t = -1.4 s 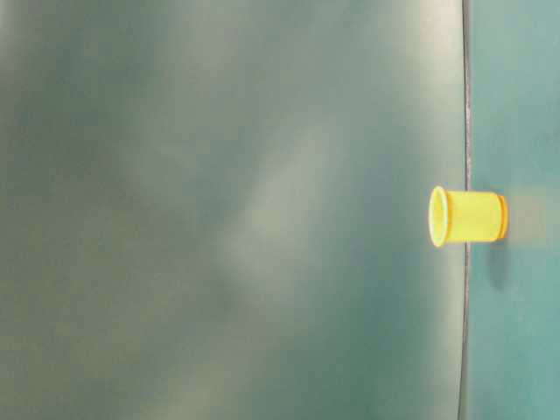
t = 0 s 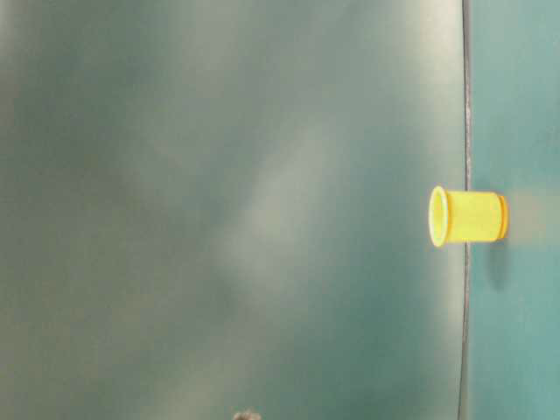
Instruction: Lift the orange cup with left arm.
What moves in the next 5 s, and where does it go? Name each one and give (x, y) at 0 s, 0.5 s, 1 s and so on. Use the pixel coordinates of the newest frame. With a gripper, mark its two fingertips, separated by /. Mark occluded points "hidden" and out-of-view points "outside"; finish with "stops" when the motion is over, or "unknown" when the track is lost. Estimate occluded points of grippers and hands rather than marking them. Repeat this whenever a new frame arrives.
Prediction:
orange cup: (468, 216) (468, 216) (468, 216) (468, 216) (468, 216) (468, 216) (468, 216) (468, 215) (466, 210) (464, 208) (438, 212)
robot's left gripper: (250, 418)/outside (333, 334)/(340, 321) (411, 313)/(429, 291) (441, 272)/(460, 243) (449, 256)/(465, 223) (456, 242)/(469, 206) (458, 236)/(469, 196) (459, 226)/(470, 186) (464, 216)/(475, 178) (464, 213)/(474, 180) (437, 217)/(445, 185)

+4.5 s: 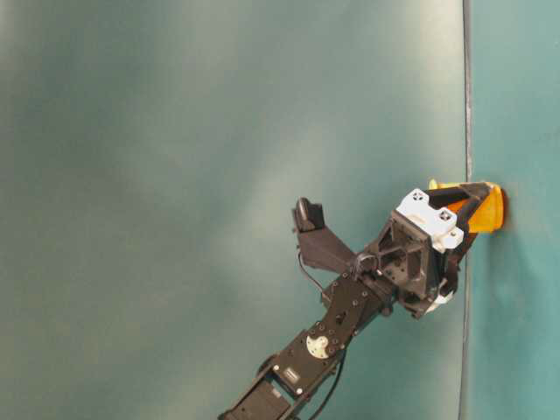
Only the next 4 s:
orange cup: (465, 208) (438, 212) (409, 213) (380, 208) (352, 206) (322, 208) (303, 213) stops
robot's left gripper: (465, 213)/(474, 180) (437, 217)/(445, 185) (404, 216)/(411, 185) (384, 211)/(391, 182) (339, 206)/(342, 177) (326, 210)/(329, 181) (310, 214)/(313, 187) stops

